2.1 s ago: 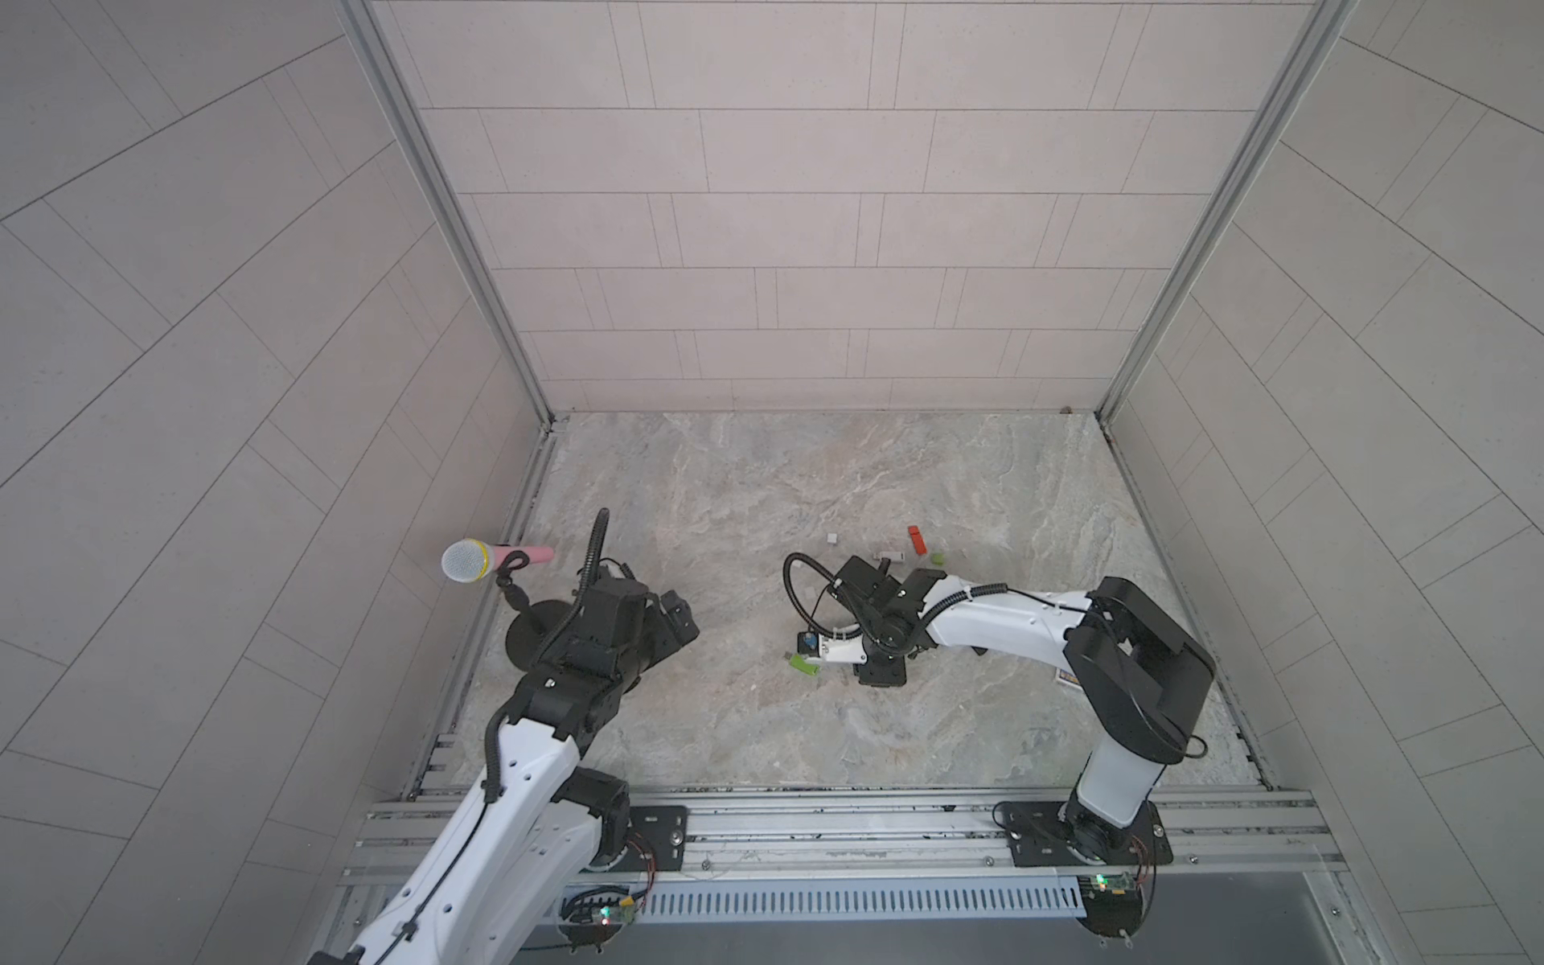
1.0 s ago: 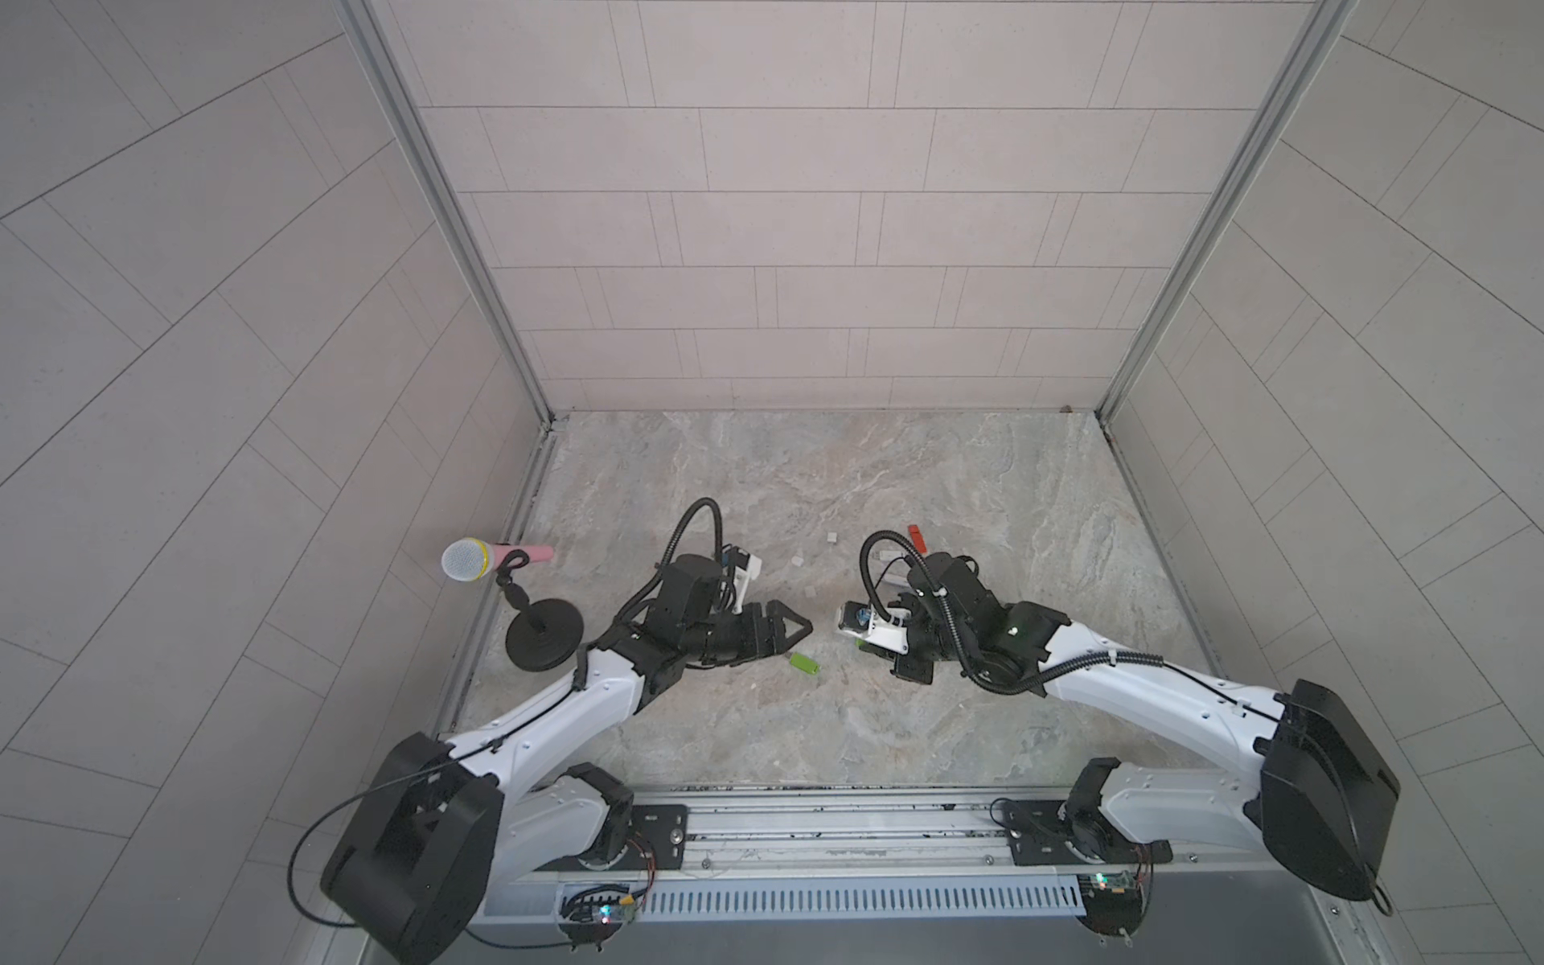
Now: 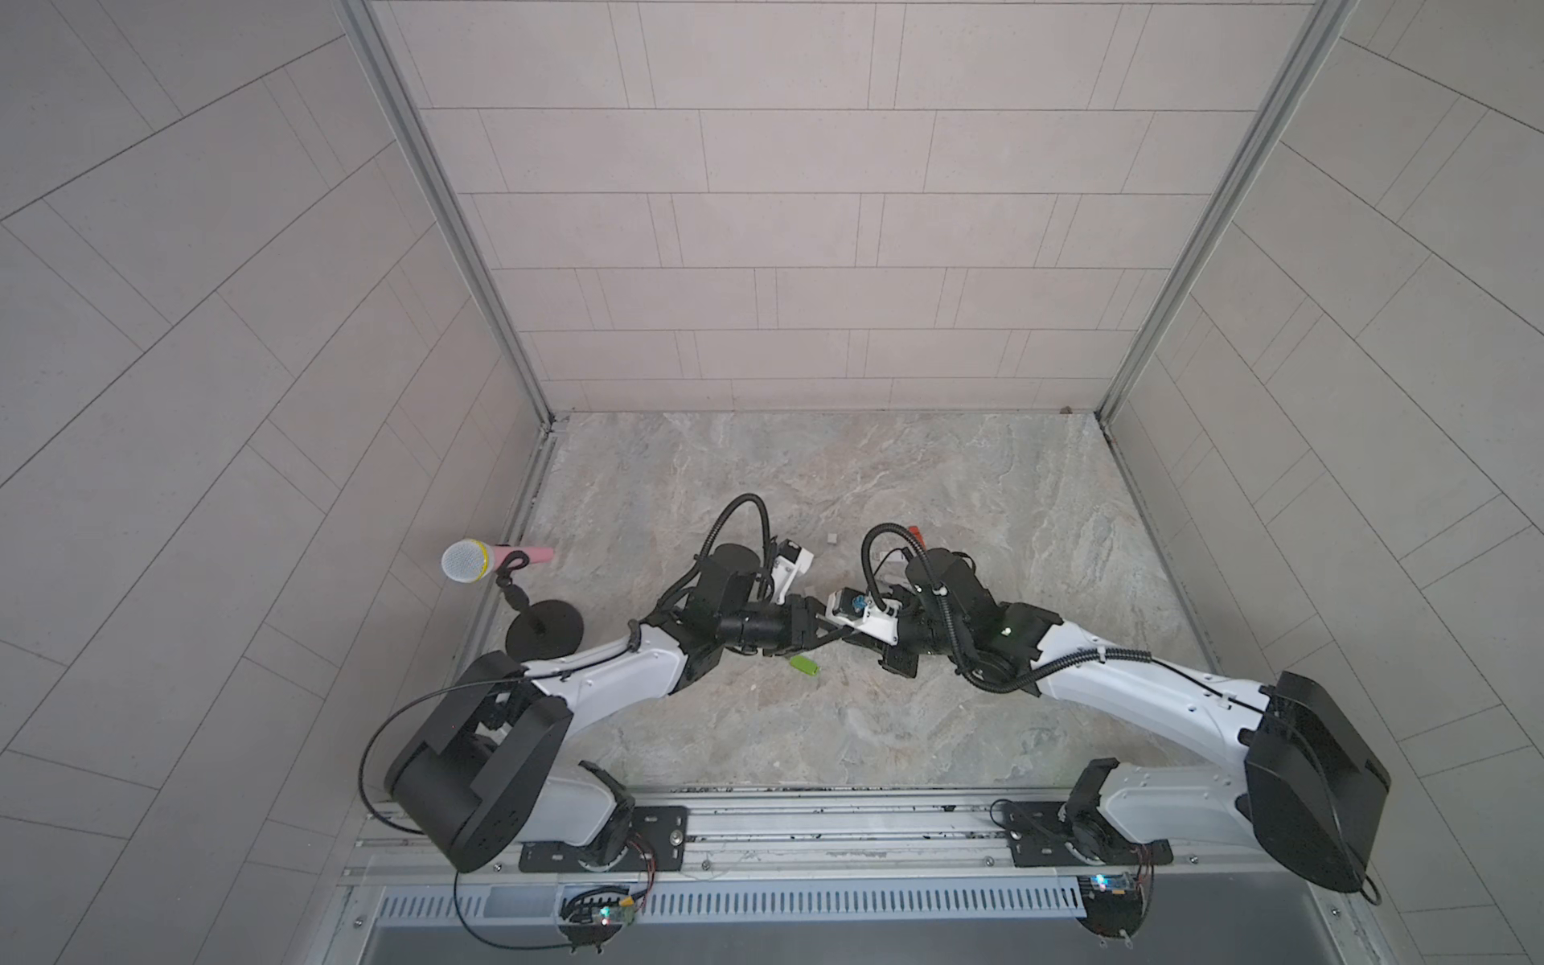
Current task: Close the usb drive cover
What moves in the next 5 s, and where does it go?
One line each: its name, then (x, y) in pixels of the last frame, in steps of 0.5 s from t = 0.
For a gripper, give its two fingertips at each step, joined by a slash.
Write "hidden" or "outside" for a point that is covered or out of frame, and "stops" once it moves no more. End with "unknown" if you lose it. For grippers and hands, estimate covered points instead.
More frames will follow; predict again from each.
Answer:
green usb drive: (803, 663) (803, 663) (803, 663) (803, 663) (803, 663) hidden hidden hidden hidden hidden (888, 644)
left gripper: (844, 634)/(839, 627) (844, 633)/(841, 627) (838, 626)/(836, 621) (823, 610)/(820, 606) (756, 607)/(754, 603) (712, 613)/(709, 606) (707, 618)/(704, 610) (714, 613)/(712, 606) (748, 617)/(746, 610) (779, 628)/(776, 621) (836, 641)/(833, 634)
right gripper: (842, 637)/(844, 632) (840, 635)/(843, 631) (843, 633)/(846, 628) (852, 630)/(856, 625) (829, 655)/(822, 641) (811, 675)/(789, 654) (801, 680)/(779, 661) (844, 680)/(825, 661) (876, 678)/(857, 656) (883, 675)/(866, 654) (883, 653)/(881, 644)

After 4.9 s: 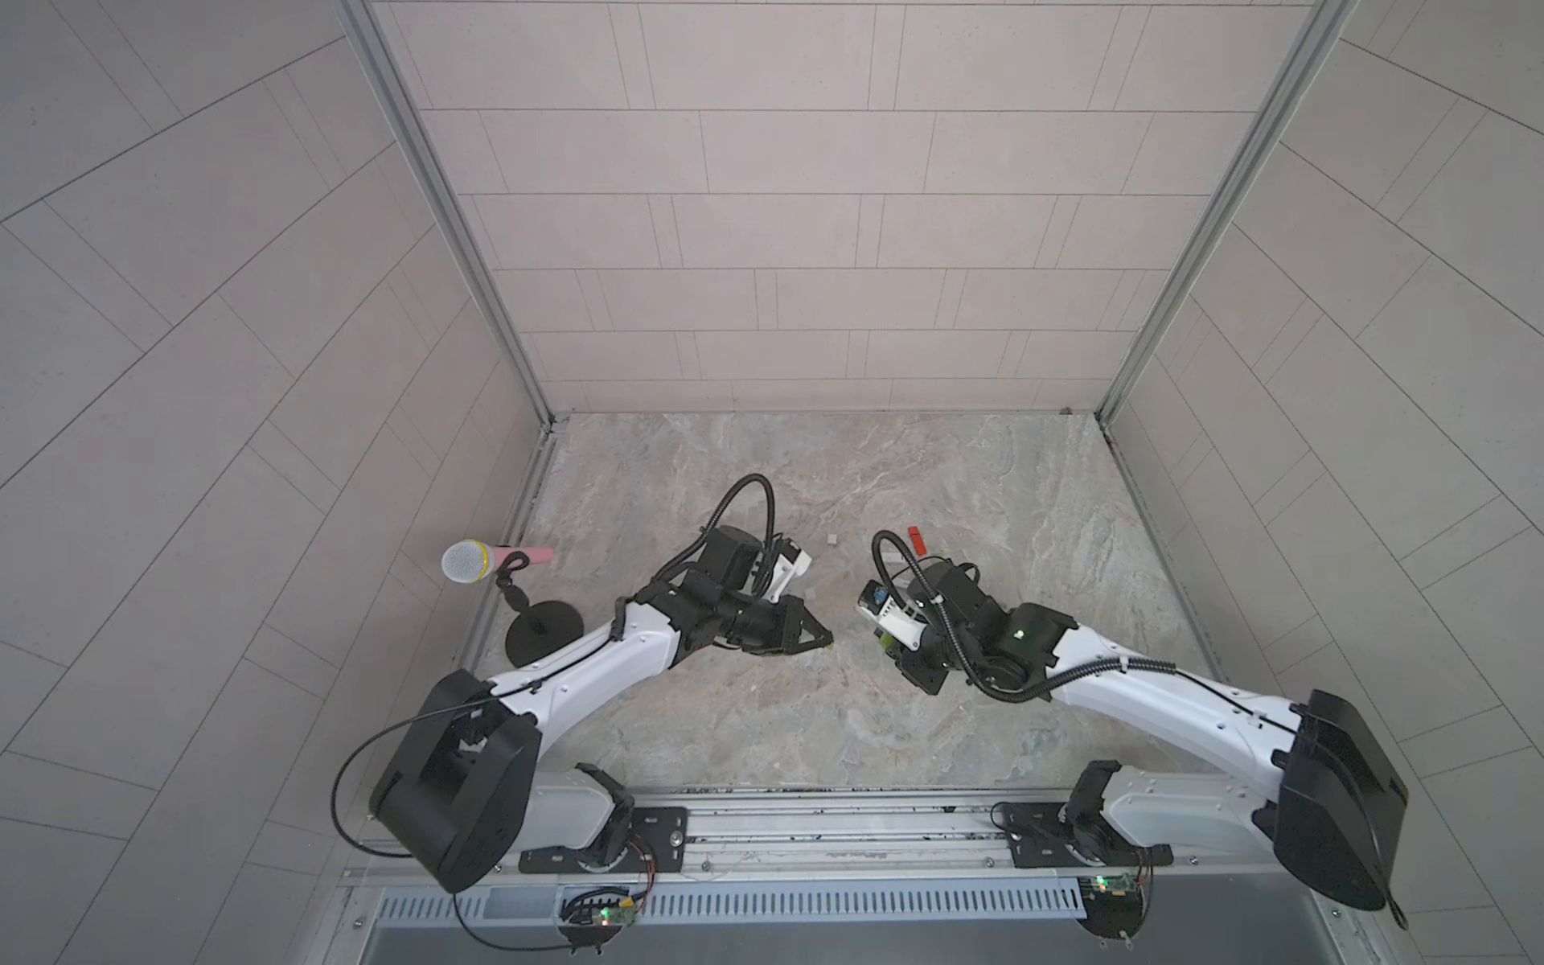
right gripper: (885, 654)/(883, 644) (873, 651)/(872, 642) (861, 649)/(861, 639) (860, 648)/(860, 638) (859, 647)/(859, 637) (859, 647)/(859, 637) stops

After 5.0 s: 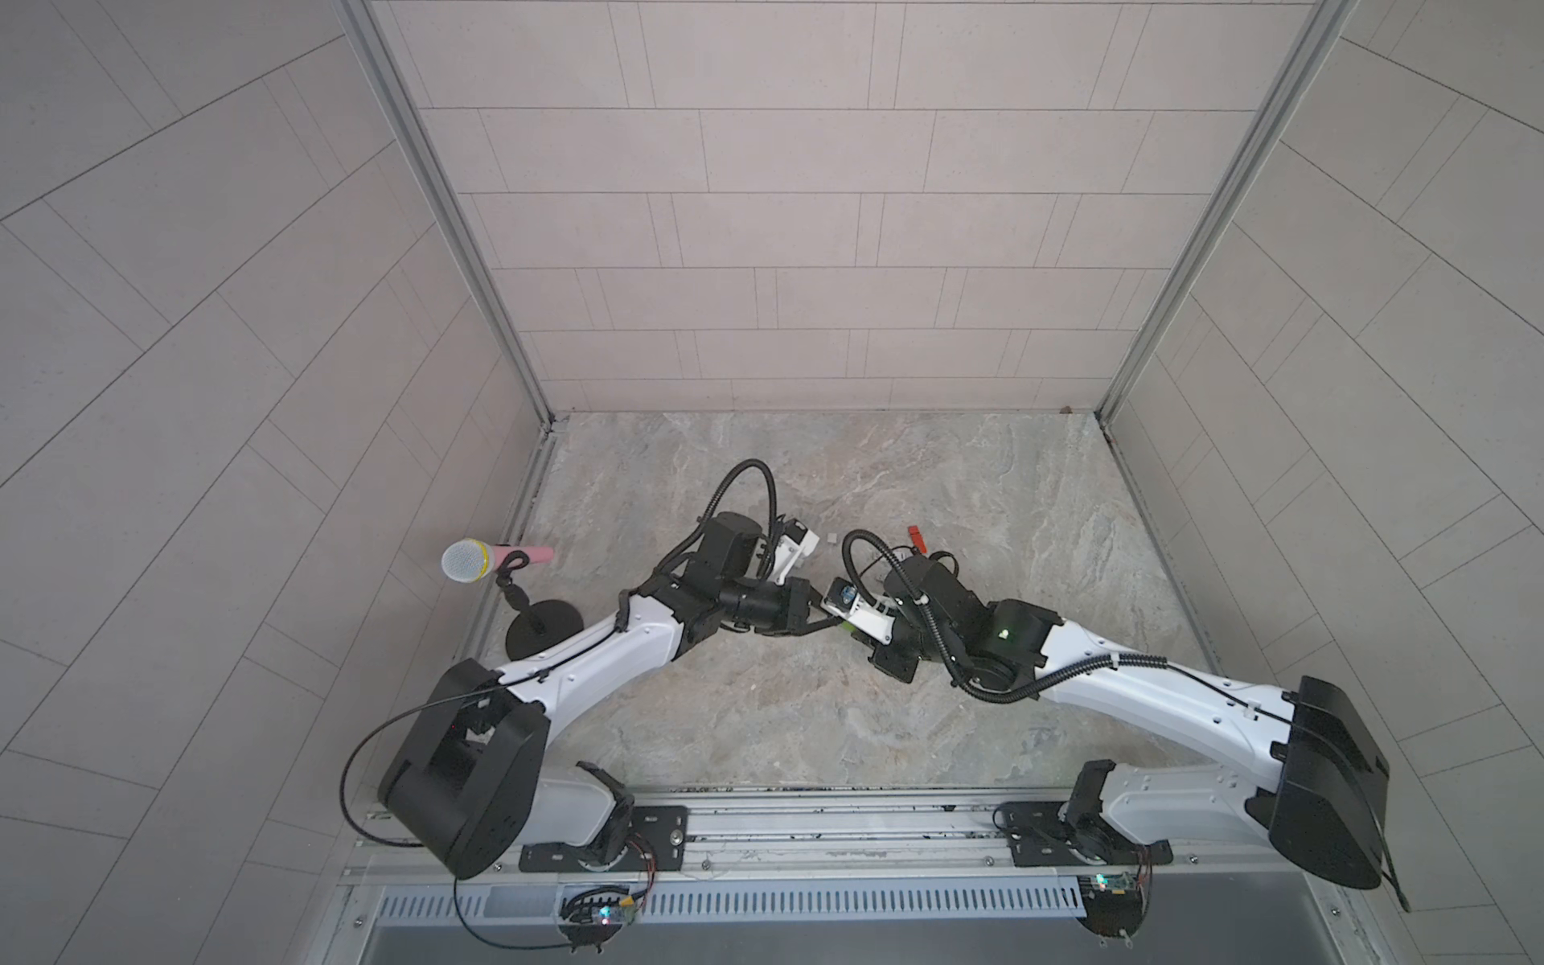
green usb drive: hidden hidden (854, 627) (857, 617) (862, 600) hidden hidden hidden hidden (888, 536) hidden
left gripper: (844, 622)/(842, 618) (842, 616)/(840, 611) (844, 619)/(841, 614) (840, 617)/(838, 611) (833, 612)/(832, 604) (816, 617)/(819, 599) (793, 627)/(800, 597) (769, 637)/(781, 594) (766, 639)/(778, 595) (763, 641)/(775, 596) (751, 640)/(759, 594)
right gripper: (852, 637)/(852, 627) (847, 630)/(847, 623) (850, 635)/(852, 626) (855, 628)/(858, 618) (859, 614)/(864, 602) (867, 593)/(868, 583) (878, 569)/(872, 561) (888, 545)/(875, 540) (892, 542)/(876, 536) (891, 536)/(873, 529) (863, 576)/(842, 571)

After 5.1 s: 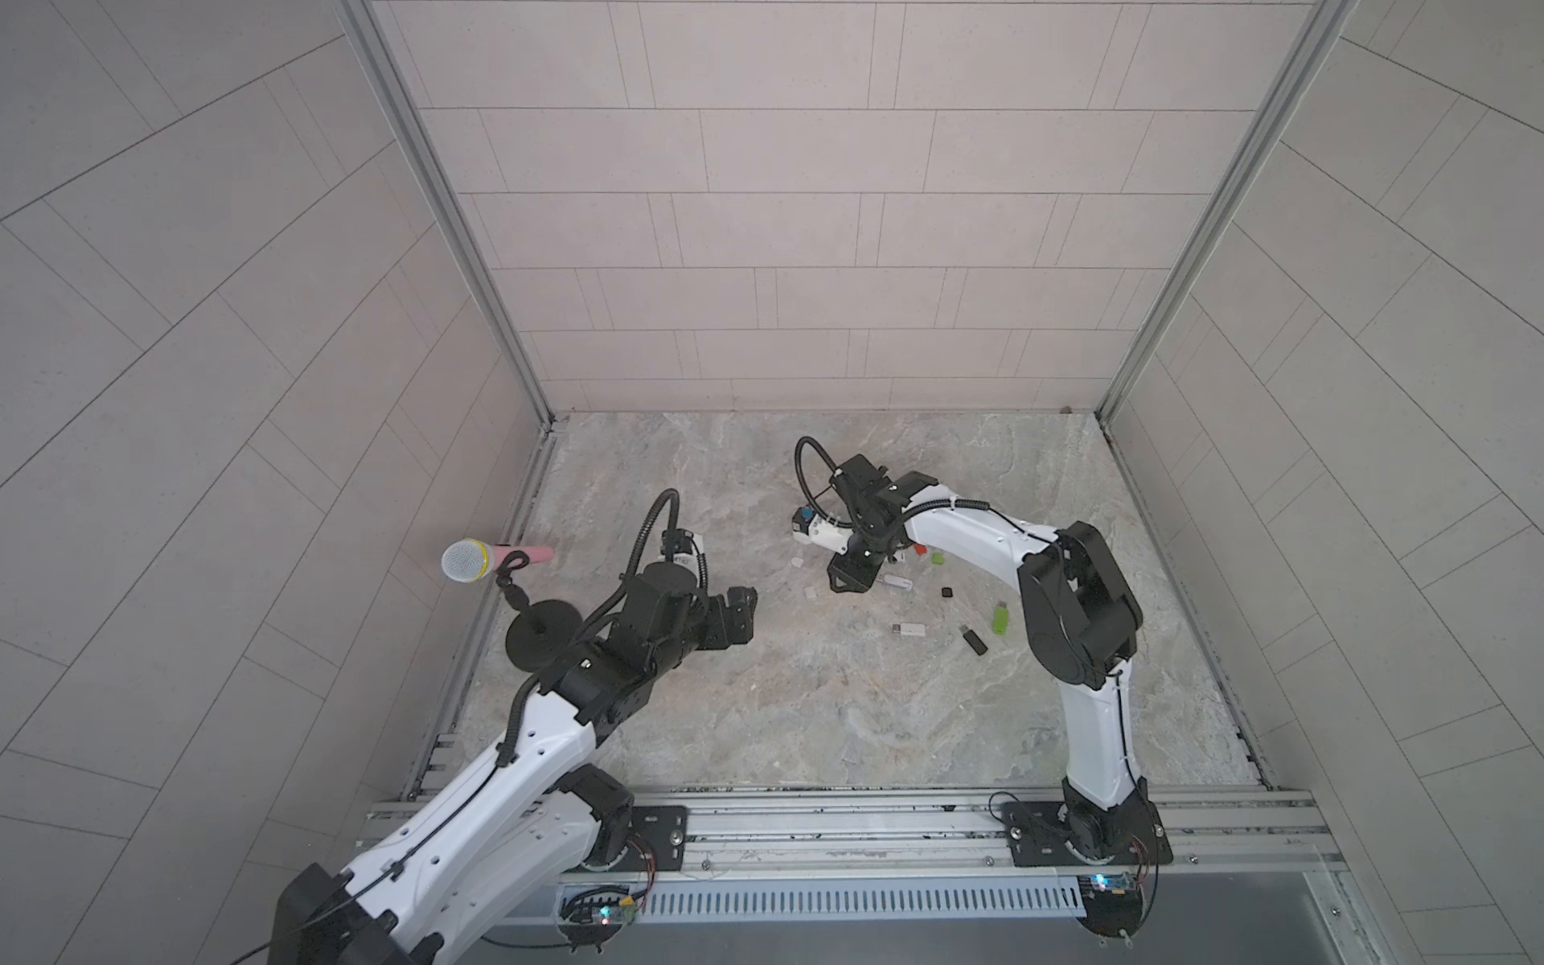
left gripper: (748, 639)/(755, 593) (732, 637)/(733, 593) (727, 637)/(725, 593) (726, 637)/(724, 593) (726, 637)/(724, 593) (725, 641)/(723, 595) (723, 645)/(722, 599) (725, 647)/(725, 602) (753, 640)/(756, 606) (809, 623)/(805, 612) (832, 622)/(828, 613)
right gripper: (854, 591)/(832, 586) (836, 603)/(818, 600) (827, 600)/(810, 597) (823, 598)/(807, 596) (820, 598)/(806, 596) (834, 627)/(820, 624) (844, 643)/(831, 639) (853, 656)/(841, 650) (853, 657)/(844, 648) (838, 640)/(838, 633) (830, 632)/(832, 627)

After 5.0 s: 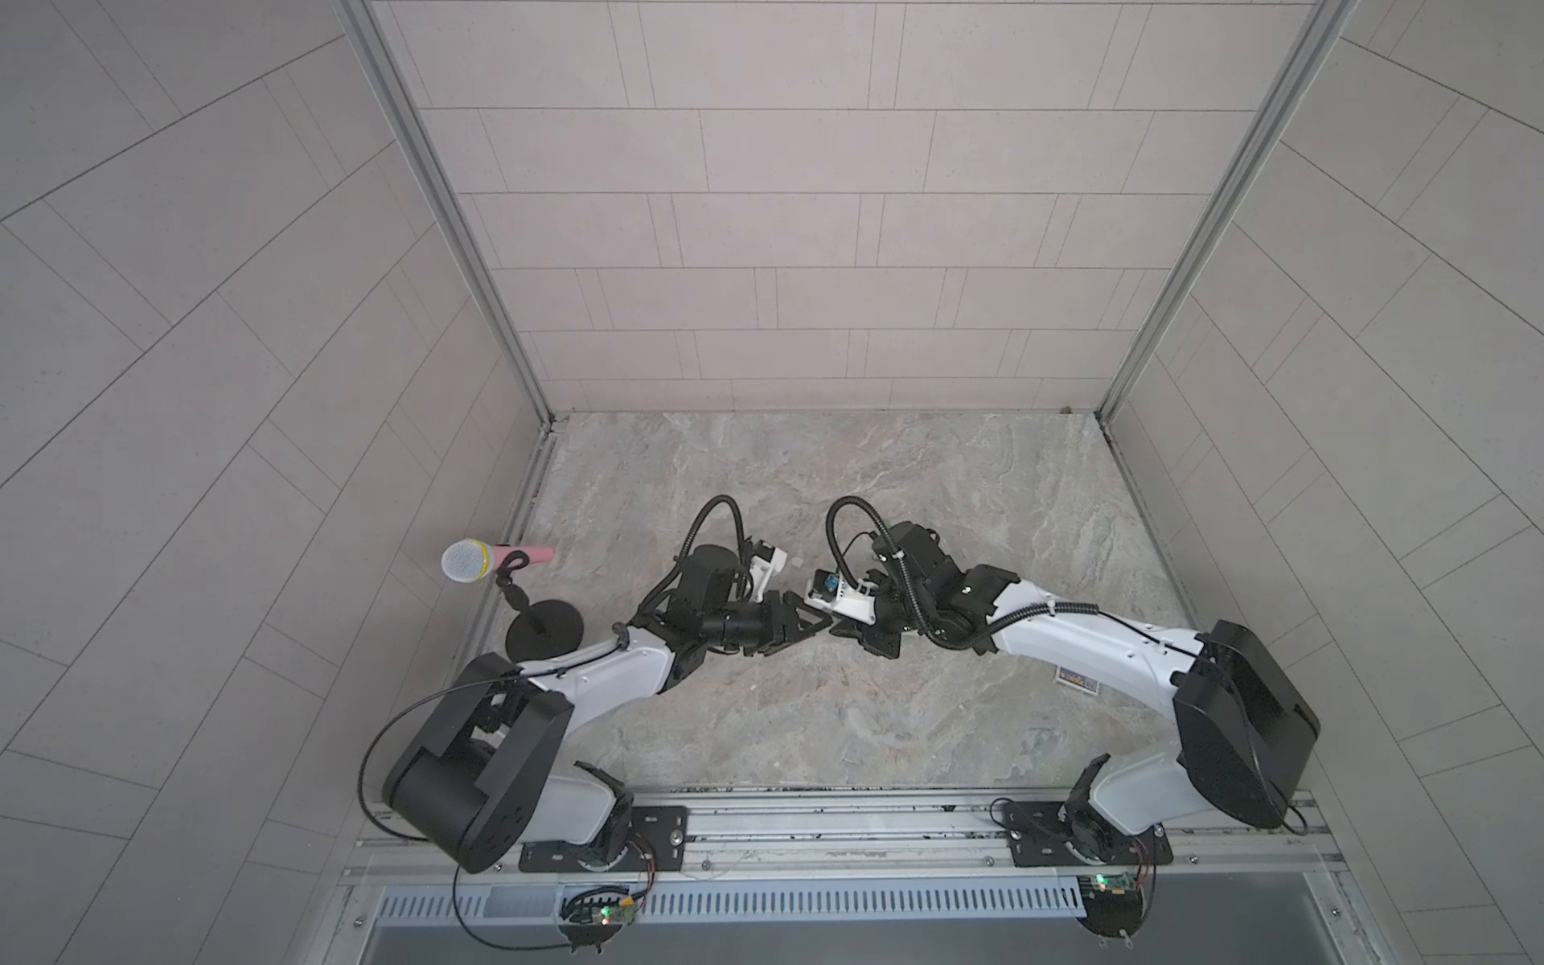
right gripper: (830, 632)/(832, 627) (827, 630)/(829, 626) (829, 629)/(831, 624) (859, 622)/(859, 614) (907, 619)/(892, 605) (907, 631)/(891, 621) (914, 646)/(897, 636) (899, 651)/(879, 630) (891, 658)/(869, 634) (892, 653)/(880, 636) (878, 653)/(876, 642)

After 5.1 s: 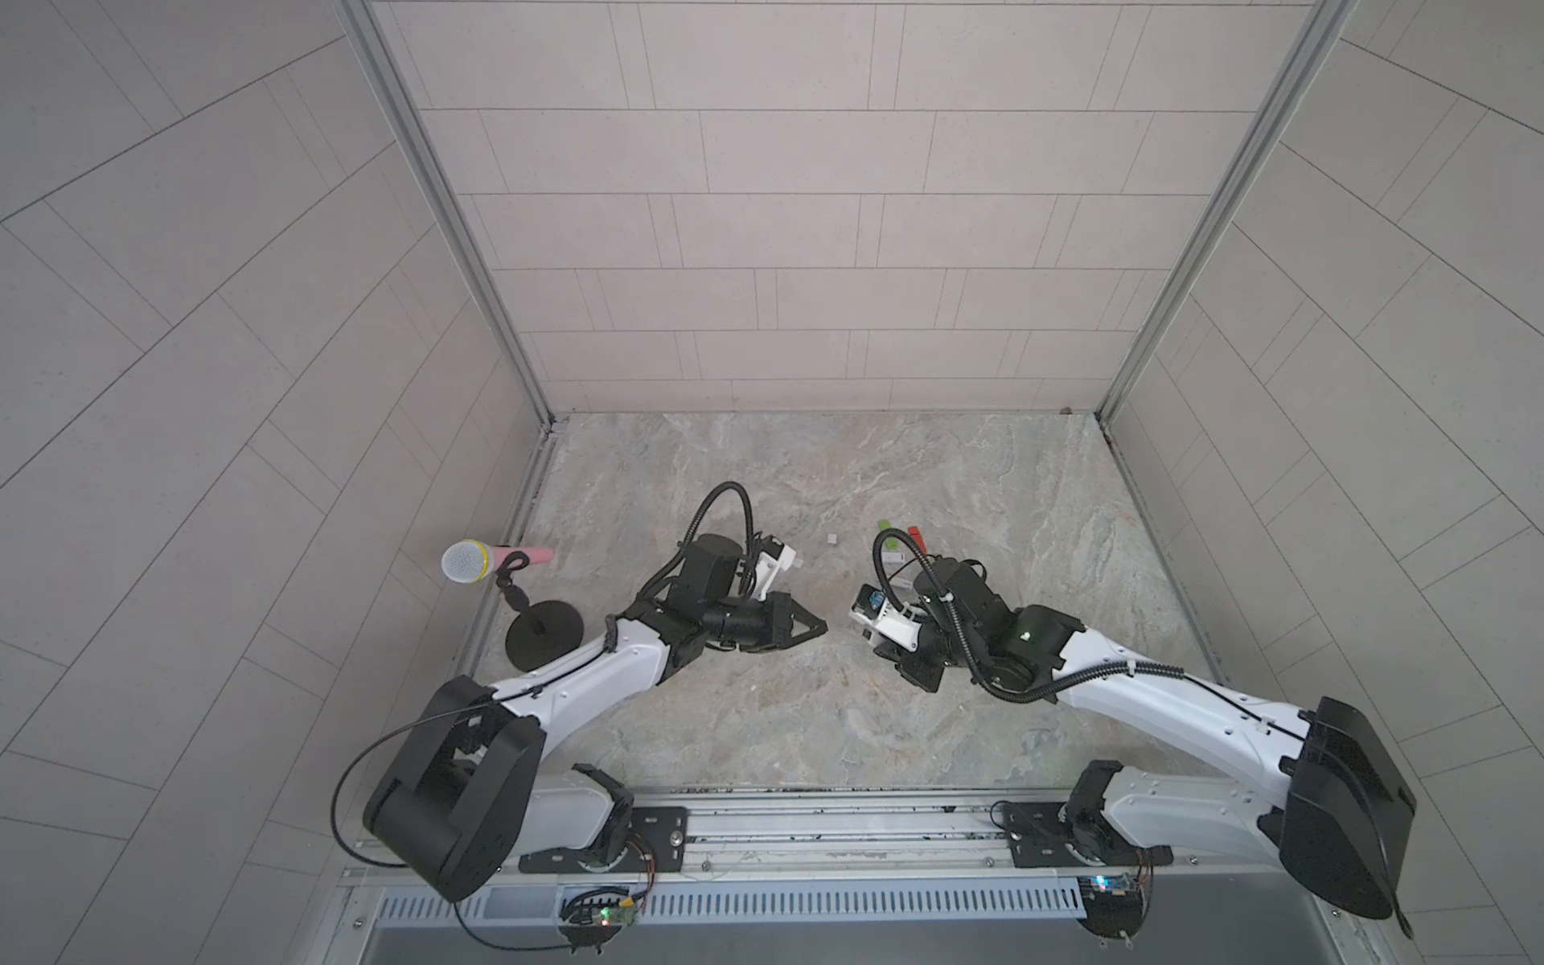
right gripper: (873, 654)/(873, 644) (853, 654)/(853, 644) (841, 652)/(841, 643) (838, 647)/(838, 640) (842, 649)/(842, 642) (842, 649)/(842, 641) (843, 646)/(843, 639) (844, 644)/(844, 637) stops

